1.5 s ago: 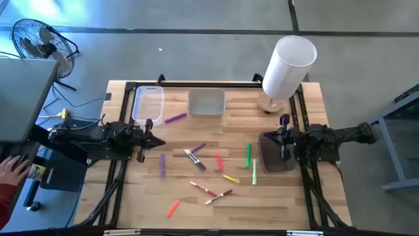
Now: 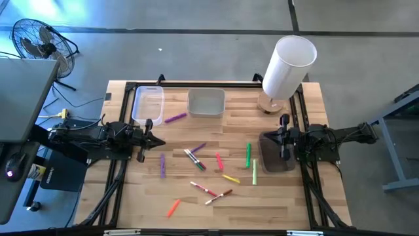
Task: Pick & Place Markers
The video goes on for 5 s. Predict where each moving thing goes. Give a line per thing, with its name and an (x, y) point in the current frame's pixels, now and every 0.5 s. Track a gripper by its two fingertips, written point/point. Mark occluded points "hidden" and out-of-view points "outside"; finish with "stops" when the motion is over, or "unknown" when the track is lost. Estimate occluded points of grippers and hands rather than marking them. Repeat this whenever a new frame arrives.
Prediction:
robot's left gripper: (165, 144)/(165, 144) (165, 144)/(165, 144) (165, 144)/(165, 144) (165, 144)/(165, 144) (165, 144)/(165, 144) (168, 133)/(168, 133) (170, 139)/(170, 139) (163, 145)/(164, 147) (156, 151)/(163, 154) (155, 160)/(163, 162) (157, 162)/(164, 164)

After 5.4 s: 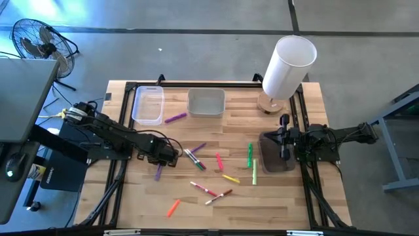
light purple marker: (160, 169) (160, 169) (164, 169) (166, 146) (167, 122) (156, 109) (155, 105) (159, 107) stops
robot's left gripper: (161, 163)/(163, 164) (161, 163)/(164, 164) (167, 163)/(169, 164) (174, 147)/(176, 149) (169, 115)/(171, 115) (154, 95)/(157, 95) (150, 98)/(154, 98) (155, 89)/(160, 89) (182, 93)/(186, 95) (201, 123)/(202, 124) (205, 134)/(205, 134)

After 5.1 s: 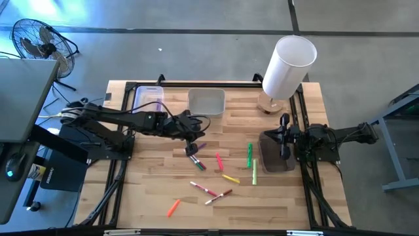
yellow marker: (231, 179) (231, 179) (231, 179) hidden hidden hidden hidden (213, 124) (205, 102) hidden hidden
robot's left gripper: (205, 134)/(205, 134) (190, 146)/(190, 146) (170, 152)/(170, 152) (168, 155)/(168, 155) (167, 156)/(167, 156) (167, 158)/(167, 158) (167, 157)/(167, 157) (168, 151)/(168, 151) (166, 135)/(166, 135) (165, 132)/(165, 132) (165, 136)/(165, 136)
robot's right gripper: (264, 133)/(264, 133) (255, 130)/(255, 130) (229, 150)/(229, 150) (230, 173)/(231, 170) (230, 182)/(232, 178) (231, 181)/(231, 179) (229, 178)/(229, 177) (213, 138)/(213, 137) (202, 99)/(203, 98) (206, 104)/(207, 102) (207, 104)/(209, 99)

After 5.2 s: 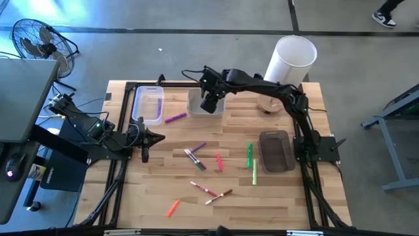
dark purple marker: (198, 148) (198, 148) (198, 148) (198, 148) (198, 148) (198, 148) (198, 148) (198, 148) hidden (203, 105) (201, 102)
robot's left gripper: (165, 137)/(165, 137) (165, 135)/(165, 138) (165, 134)/(166, 141) (181, 139)/(183, 145) (194, 138)/(198, 143) (197, 143)/(201, 148) (199, 146)/(200, 148) (203, 146)/(203, 147) (212, 126)/(212, 127) (204, 99)/(204, 100) (202, 98)/(204, 101)
robot's right gripper: (208, 100)/(210, 96) (214, 118)/(215, 117) (230, 147)/(230, 147) (237, 145)/(237, 145) (242, 142)/(242, 142) (250, 140)/(250, 140) (252, 139)/(252, 139) (252, 138)/(252, 138) (253, 134)/(253, 134) (256, 120)/(256, 120) (257, 111)/(257, 111)

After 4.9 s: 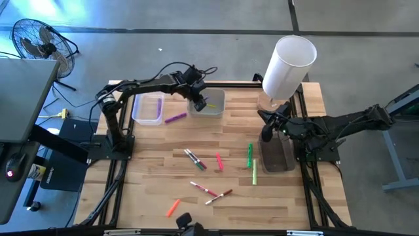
dark green marker: (249, 155) (249, 155) (249, 155) (249, 155) (249, 155) (249, 155) (249, 155) hidden hidden hidden (240, 147)
robot's left gripper: (203, 100)/(204, 102) (205, 99)/(207, 102) (215, 127)/(216, 127) (207, 159)/(207, 159) (186, 159)/(186, 159) (176, 157)/(176, 157) (174, 159)/(174, 159) stops
robot's right gripper: (257, 112)/(257, 112) (256, 114)/(256, 114) (253, 120)/(253, 120) (251, 127)/(251, 127) (234, 132)/(234, 132) (229, 147)/(229, 147) (242, 161)/(242, 161) (248, 165)/(251, 164) (245, 163)/(249, 163) (244, 160)/(246, 160) (241, 156)/(243, 156)

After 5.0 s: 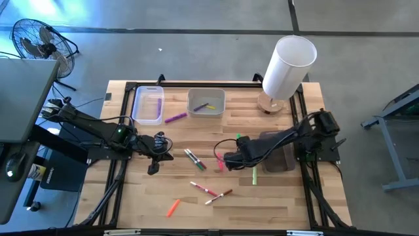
dark green marker: (240, 147) (221, 127) (202, 117) (201, 114) (201, 116) (202, 116) (194, 111) (165, 104) (149, 102) (152, 103) (156, 105)
robot's left gripper: (173, 159)/(173, 159) (182, 147)/(182, 151) (188, 116)/(189, 123) (195, 110)/(195, 116) (206, 109)/(206, 116) (210, 114)/(210, 115) (204, 109)/(204, 111) (165, 100)/(166, 100) (151, 101)/(154, 102) stops
robot's right gripper: (241, 156)/(243, 156) (222, 139)/(223, 138) (204, 130)/(205, 128) (204, 128)/(204, 126) (204, 129)/(205, 127) (204, 129)/(206, 126) (212, 124)/(216, 117) (221, 119)/(225, 112) (223, 105)/(229, 101) (222, 105)/(228, 100) (220, 113)/(225, 107)

